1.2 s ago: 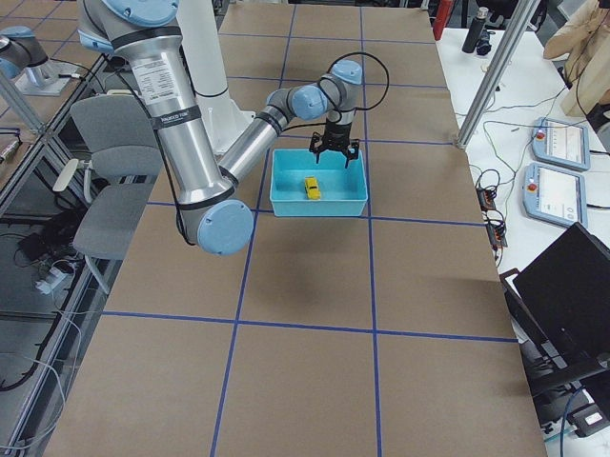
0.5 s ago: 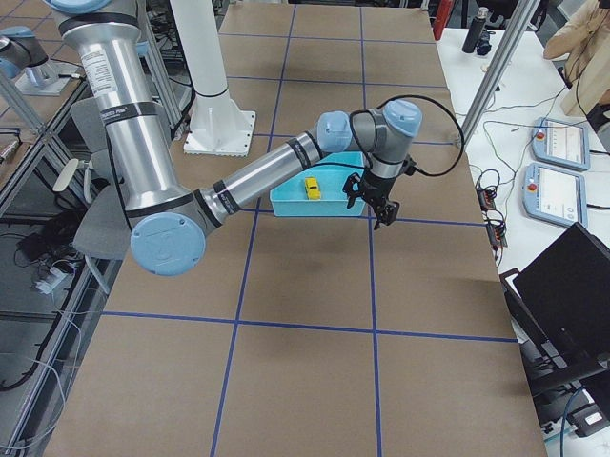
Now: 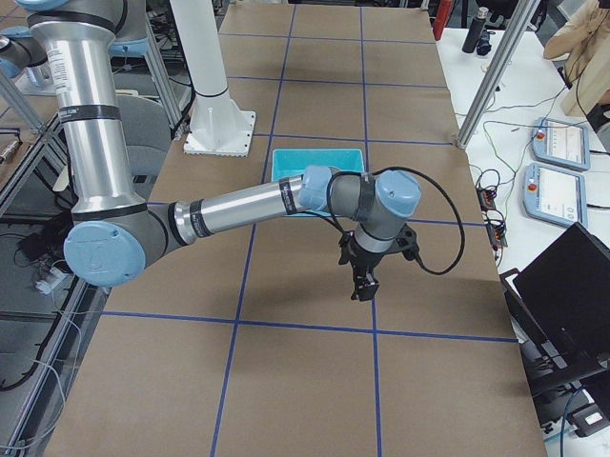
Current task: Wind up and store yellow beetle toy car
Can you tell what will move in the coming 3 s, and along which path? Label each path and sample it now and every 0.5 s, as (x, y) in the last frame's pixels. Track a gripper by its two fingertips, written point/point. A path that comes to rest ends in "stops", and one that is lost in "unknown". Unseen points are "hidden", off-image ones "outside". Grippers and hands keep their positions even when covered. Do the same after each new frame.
robot's right gripper: (344, 260)/(357, 291) (347, 297)/(349, 333) (347, 319)/(342, 355) stops

